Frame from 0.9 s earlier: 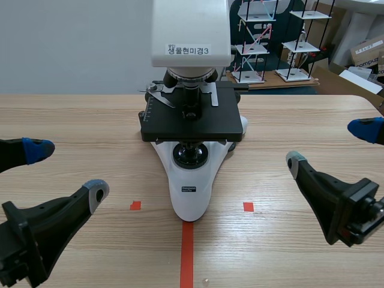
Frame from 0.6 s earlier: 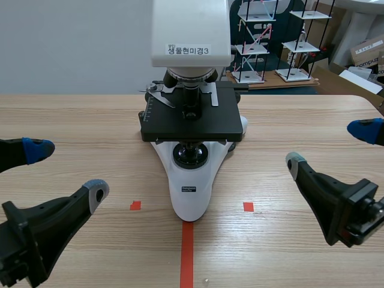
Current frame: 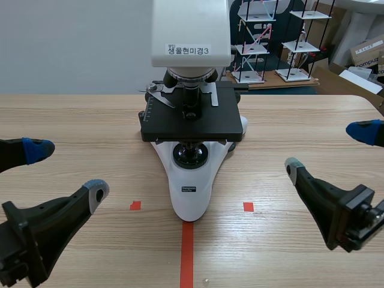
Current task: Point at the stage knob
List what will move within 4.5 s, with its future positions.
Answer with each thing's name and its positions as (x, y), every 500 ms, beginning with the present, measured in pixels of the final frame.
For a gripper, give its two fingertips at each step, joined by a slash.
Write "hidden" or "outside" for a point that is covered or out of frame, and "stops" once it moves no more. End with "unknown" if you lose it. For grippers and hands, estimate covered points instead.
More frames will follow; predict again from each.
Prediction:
robot's right gripper: (297, 167)/(356, 131) (315, 158)/(328, 152) (286, 133)/(286, 133) (264, 133)/(264, 133) stops

